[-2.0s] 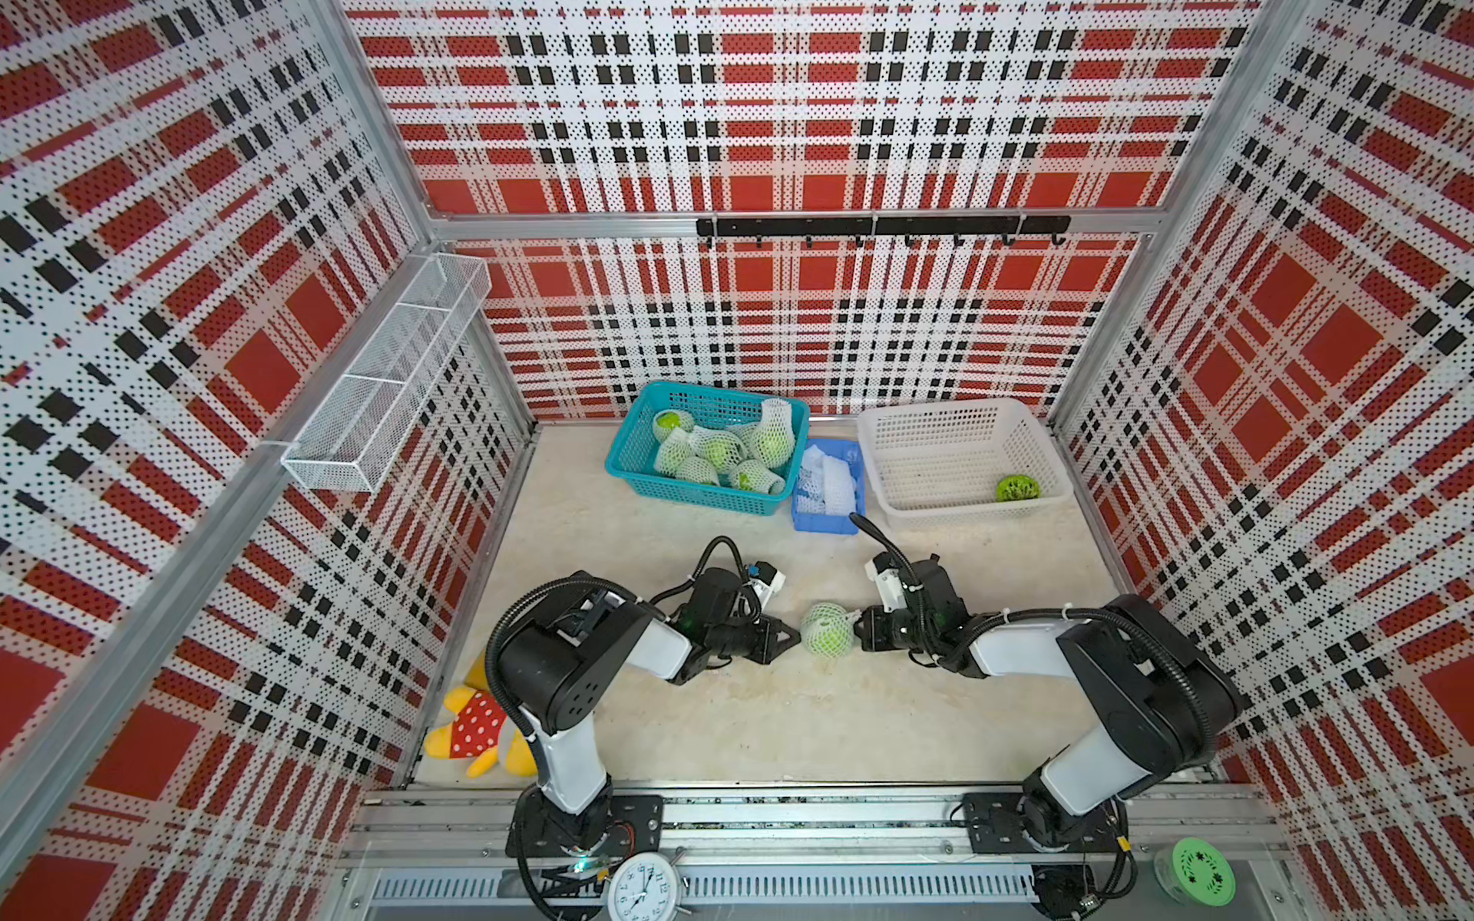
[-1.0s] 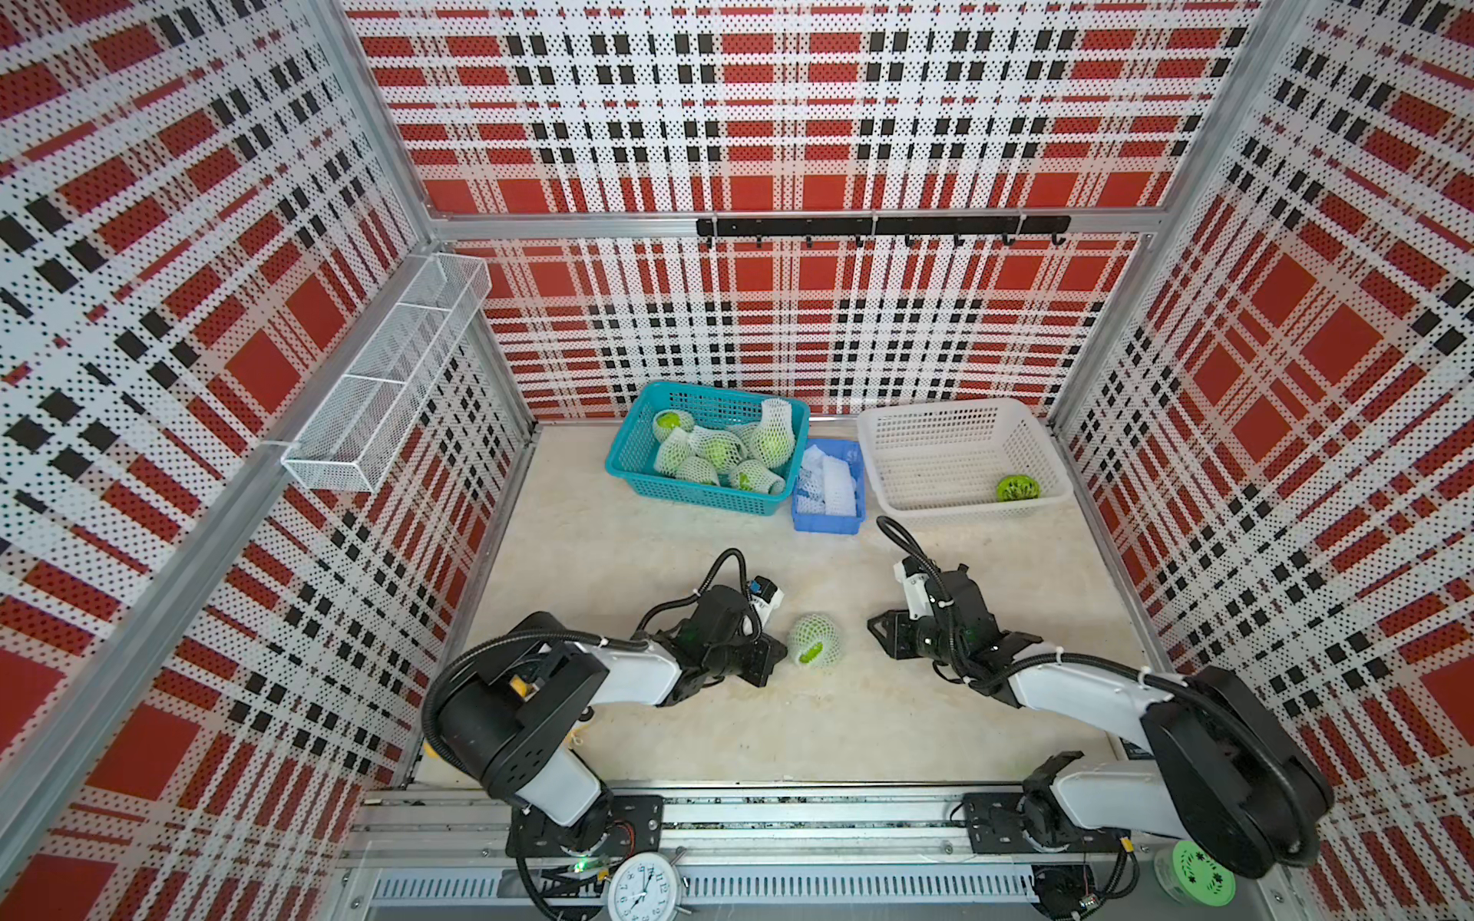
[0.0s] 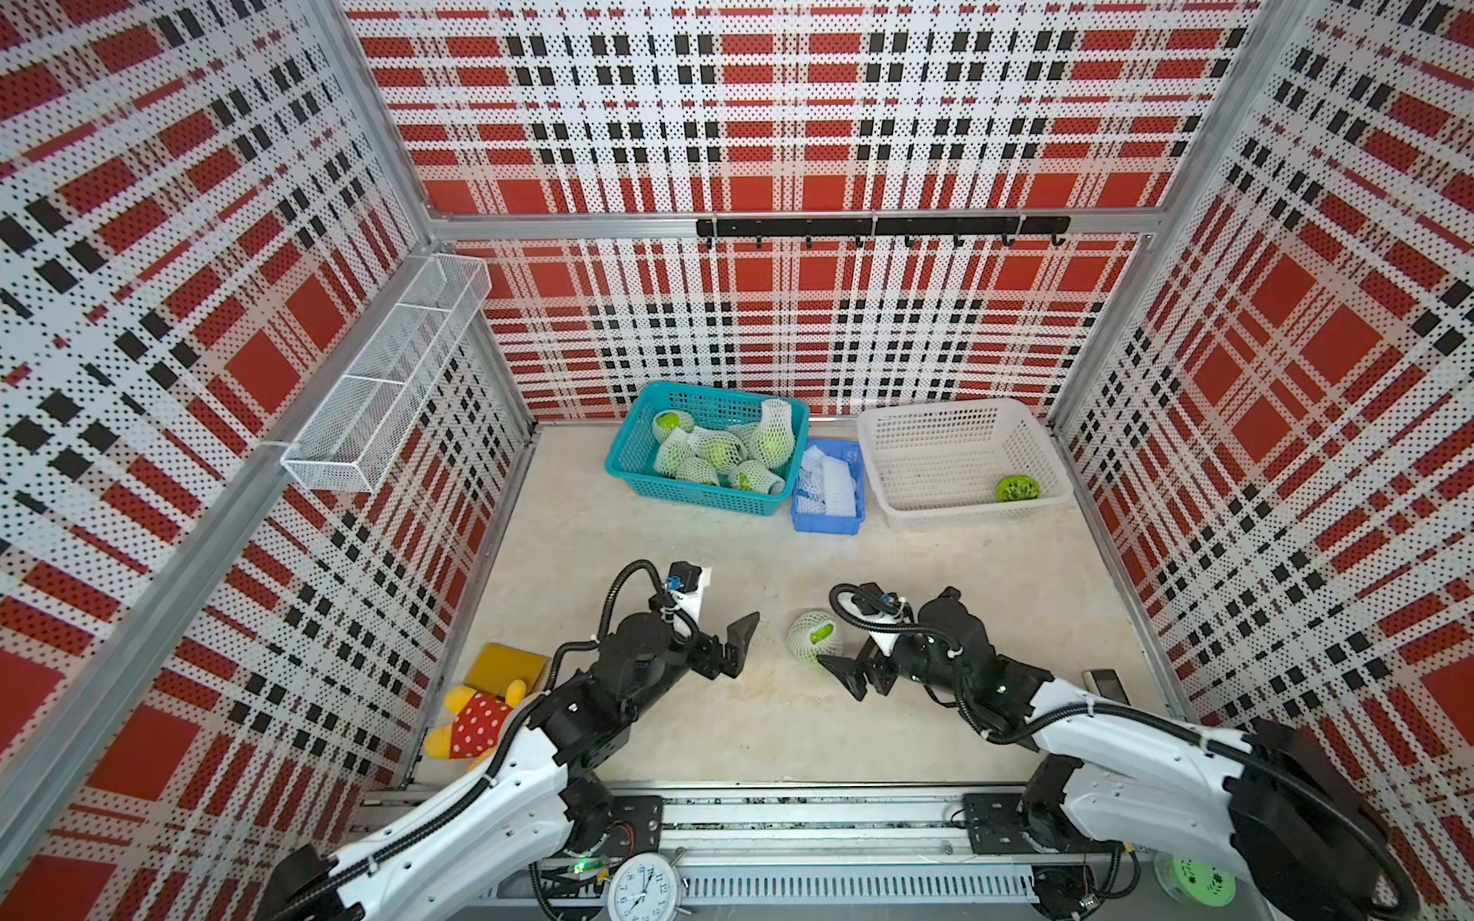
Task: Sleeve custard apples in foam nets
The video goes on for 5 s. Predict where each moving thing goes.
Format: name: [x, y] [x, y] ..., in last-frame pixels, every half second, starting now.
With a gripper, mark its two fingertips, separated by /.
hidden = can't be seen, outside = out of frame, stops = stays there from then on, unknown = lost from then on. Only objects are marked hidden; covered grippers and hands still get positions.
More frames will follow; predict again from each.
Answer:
custard apple in white foam net: [813, 635] [809, 634] [808, 634] [808, 635] [813, 625] [841, 587] [878, 550] [889, 554] [857, 496] [807, 432] [763, 417]
robot's left gripper: [703, 592]/[757, 615] [690, 595]/[745, 619] [690, 595]/[745, 619] [690, 596]/[745, 619] [691, 596]/[746, 619] [699, 594]/[753, 620] [753, 585]/[801, 634] [746, 588]/[793, 642] [685, 546]/[742, 582] [646, 524]/[702, 542] [646, 503]/[701, 519]
robot's right gripper: [820, 656]/[852, 607] [790, 647]/[820, 603] [787, 648]/[815, 613] [786, 651]/[814, 617] [793, 651]/[819, 623] [811, 582]/[834, 560] [865, 540]/[866, 545] [873, 546]/[866, 556] [842, 477]/[842, 484] [774, 425]/[785, 434] [730, 415]/[749, 417]

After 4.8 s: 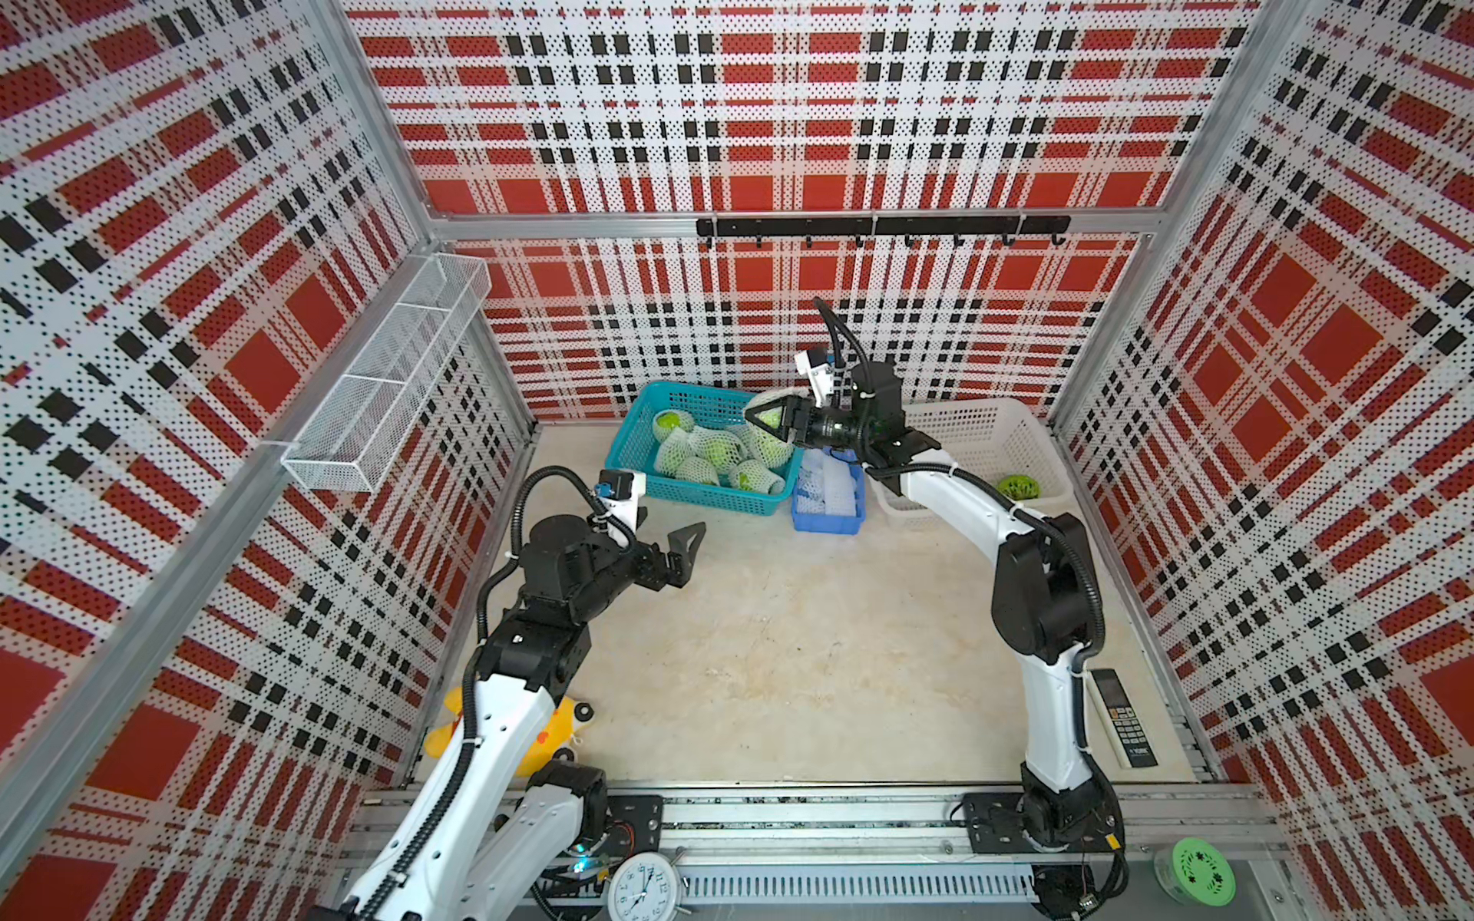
custard apple in white foam net: [776, 414] [744, 421] [730, 438] [715, 443] [703, 456] [707, 459] [710, 461] stops
robot's left gripper: [648, 511]/[703, 527] [644, 501]/[699, 516] [643, 496]/[698, 511] [644, 495]/[699, 508] [645, 493]/[699, 507] [645, 493]/[699, 507] [645, 493]/[699, 507] [643, 493]/[699, 506] [641, 490]/[697, 504] [602, 489]/[664, 499] [621, 523]/[674, 518]
robot's right gripper: [746, 414]/[763, 420] [717, 424]/[739, 422] [705, 440]/[731, 434] [692, 443]/[720, 434] [684, 458]/[713, 445] [686, 456]/[717, 441] [683, 461]/[722, 442] [689, 463]/[729, 443] [695, 443]/[737, 420] [749, 420]/[801, 388] [794, 470]/[845, 445]

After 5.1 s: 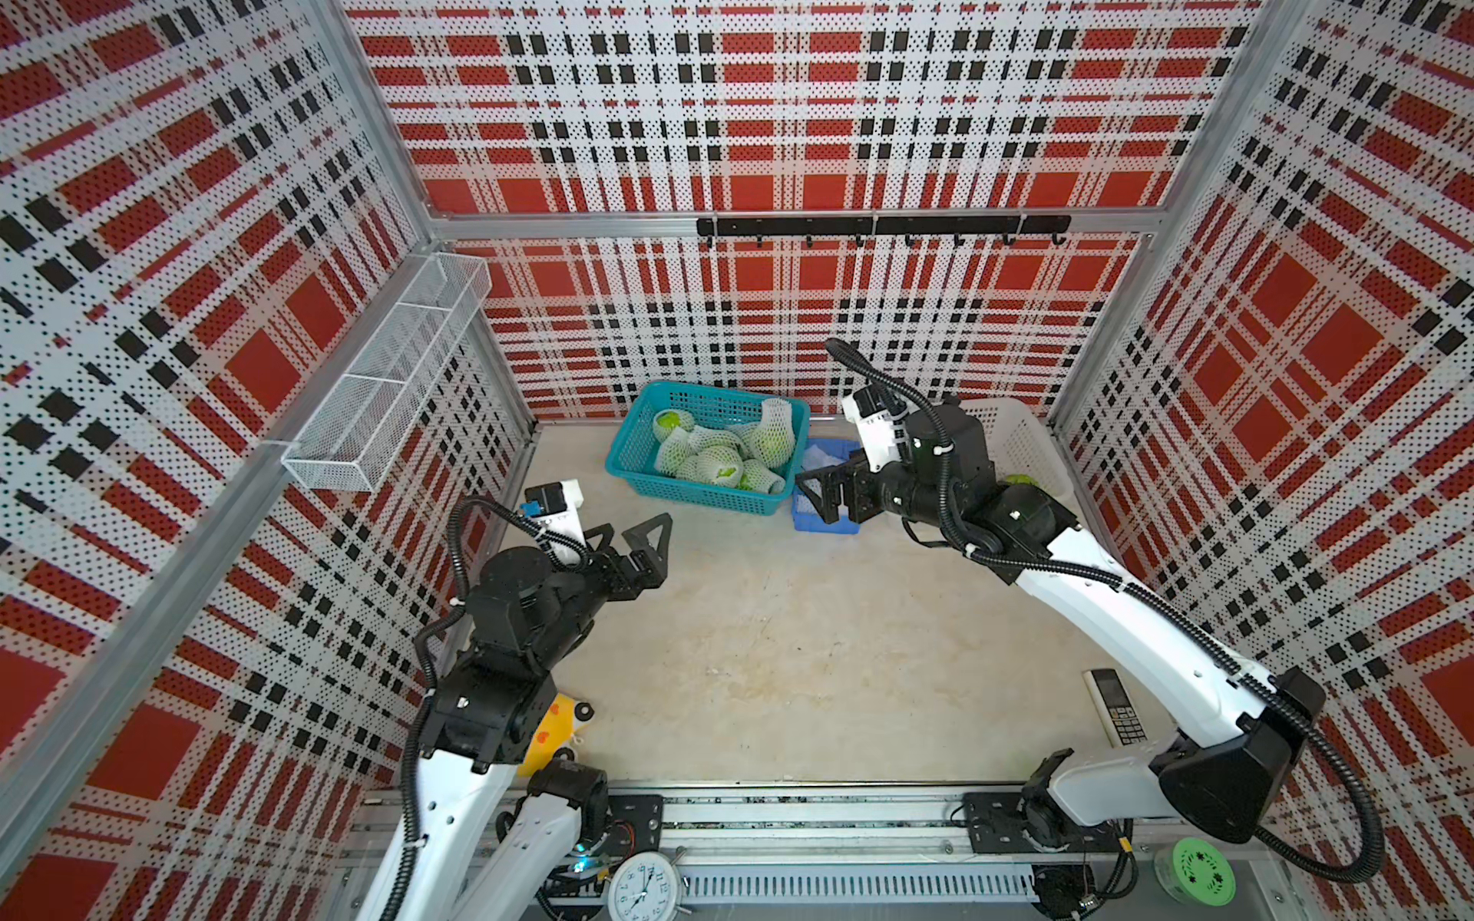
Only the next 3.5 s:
robot's left gripper: [612, 527]/[668, 518] [610, 545]/[666, 526] [649, 528]/[703, 513] [691, 510]/[753, 520] [626, 513]/[691, 519] [600, 568]/[660, 570] [623, 538]/[680, 546] [619, 525]/[676, 531]
robot's right gripper: [797, 478]/[848, 457] [781, 477]/[834, 466] [811, 476]/[864, 462] [892, 475]/[943, 472] [1010, 488]/[1065, 508] [998, 572]/[1054, 587] [961, 547]/[1014, 548] [953, 536]/[1006, 533]

